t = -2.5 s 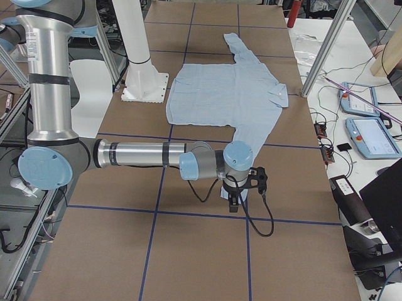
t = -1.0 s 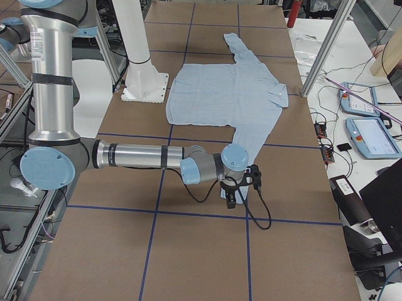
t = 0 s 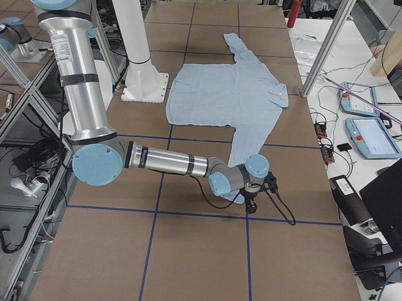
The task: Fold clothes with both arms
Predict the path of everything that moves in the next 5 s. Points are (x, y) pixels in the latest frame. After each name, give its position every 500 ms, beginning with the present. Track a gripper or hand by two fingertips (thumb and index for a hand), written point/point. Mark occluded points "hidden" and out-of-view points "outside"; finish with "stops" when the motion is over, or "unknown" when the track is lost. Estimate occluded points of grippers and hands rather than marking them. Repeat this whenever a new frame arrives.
light blue shirt: (232, 100) (232, 100) (232, 100) (232, 100) (232, 100) (232, 100) (232, 99) (232, 98) (230, 95) (229, 93) (229, 92)
robot's right gripper: (242, 192)/(248, 210) (239, 195)/(244, 211) (237, 195)/(242, 209) (238, 197)/(242, 207) (239, 198)/(242, 207) (241, 200)/(241, 200) (244, 171)/(244, 172) (240, 126)/(240, 126) (243, 90)/(243, 90) (247, 69)/(247, 69) (247, 66)/(247, 66)

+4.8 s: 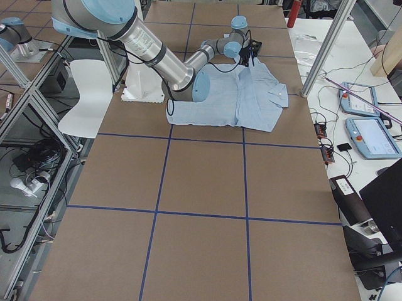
human hand: outside outside outside outside outside outside outside outside outside (393, 58)/(388, 63) (386, 57)/(380, 62)
robot's left gripper: outside/(221, 1) outside/(221, 1) (223, 0)/(220, 3) (229, 8)/(228, 12) (236, 18)/(235, 22) (234, 27)/(234, 30) (232, 32)/(232, 34) (232, 33)/(231, 35) (233, 33)/(233, 35) stops
robot's right gripper: (247, 66)/(247, 66) (248, 66)/(248, 66) (251, 63)/(249, 67) (250, 61)/(244, 72) (245, 77)/(238, 89) (241, 86)/(235, 99) (240, 89)/(234, 101) stops

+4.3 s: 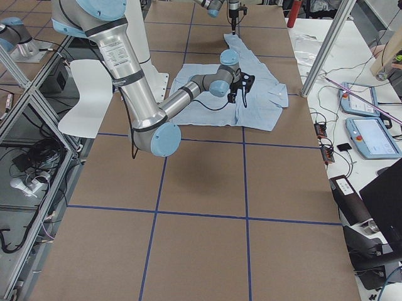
human hand: (396, 58)/(393, 64) (390, 57)/(384, 63) (384, 57)/(376, 62) outside outside outside outside outside outside outside outside
robot's left gripper: (234, 33)/(234, 35) (234, 34)/(234, 34) (236, 32)/(236, 34) (237, 30)/(236, 34) (236, 31)/(236, 34) (235, 31)/(235, 35) (234, 33)/(234, 36) (234, 35)/(234, 35) (239, 35)/(239, 35) (241, 50)/(241, 50) (248, 69)/(248, 69)
robot's right gripper: (240, 89)/(234, 102) (240, 89)/(234, 102) (240, 89)/(234, 102) (240, 89)/(234, 102) (240, 89)/(234, 102) (238, 91)/(231, 105) (237, 93)/(231, 106) (238, 93)/(231, 106) (239, 103)/(233, 116) (240, 120)/(236, 134) (240, 126)/(236, 142)

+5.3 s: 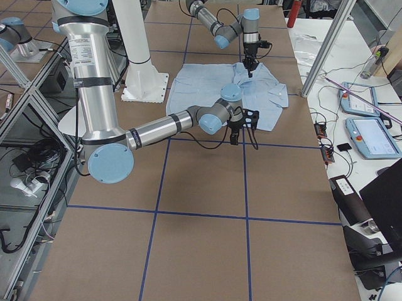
robot's left gripper: (250, 78)/(250, 78) (254, 82)/(254, 82) (253, 83)/(257, 84) (248, 77)/(257, 76) (232, 62)/(238, 61) (228, 52)/(232, 51) (230, 51)/(233, 50) (229, 53)/(232, 52) (228, 54)/(232, 53) (228, 54)/(231, 54) (221, 58)/(225, 58)
robot's right gripper: (240, 129)/(236, 144) (240, 132)/(236, 147) (241, 134)/(238, 149) (236, 124)/(231, 139) (215, 111)/(207, 124) (191, 118)/(182, 130) (177, 121)/(169, 131) (174, 118)/(167, 127) (174, 120)/(169, 126) (174, 121)/(171, 125) (171, 121)/(171, 122)

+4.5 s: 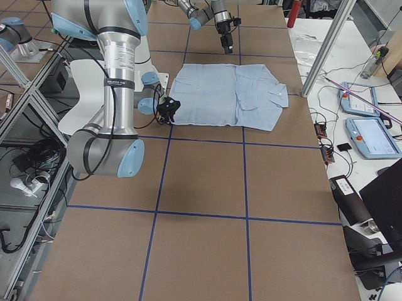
light blue shirt: (227, 96) (227, 96) (227, 95) (227, 95) (227, 95) (226, 93) (226, 92) (227, 90) (234, 92) (241, 93) (244, 94)
robot's left gripper: (228, 55)/(231, 54) (220, 58)/(224, 58) (197, 56)/(199, 59) (186, 61)/(189, 65) (183, 64)/(185, 66) (185, 64)/(185, 64) (182, 55)/(182, 55) (187, 40)/(187, 40) (208, 34)/(209, 34) (229, 35)/(229, 35) (244, 44)/(244, 44)
robot's right gripper: (174, 122)/(171, 125) (171, 121)/(171, 121) (170, 120)/(170, 120) (170, 118)/(170, 119) (171, 118)/(171, 118) (171, 117)/(171, 117) (169, 112)/(169, 112) (181, 98)/(181, 98) (200, 90)/(200, 90) (219, 92)/(219, 92) (241, 105)/(241, 105)

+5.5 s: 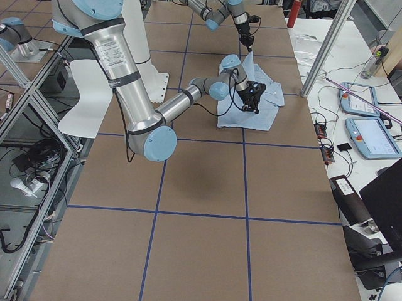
robot's left gripper: (251, 52)/(251, 52) (257, 57)/(257, 57) (261, 59)/(261, 59) (263, 61)/(263, 61) (263, 62)/(264, 62) (261, 59)/(265, 60) (260, 57)/(264, 58) stops
robot's right gripper: (258, 113)/(258, 113) (265, 117)/(265, 117) (267, 120)/(267, 120) (268, 122)/(268, 122) (268, 121)/(268, 121) (269, 114)/(265, 120) (246, 114)/(241, 121) (227, 122)/(221, 128) (224, 123)/(218, 129) (221, 125)/(221, 125) (220, 124)/(220, 124)

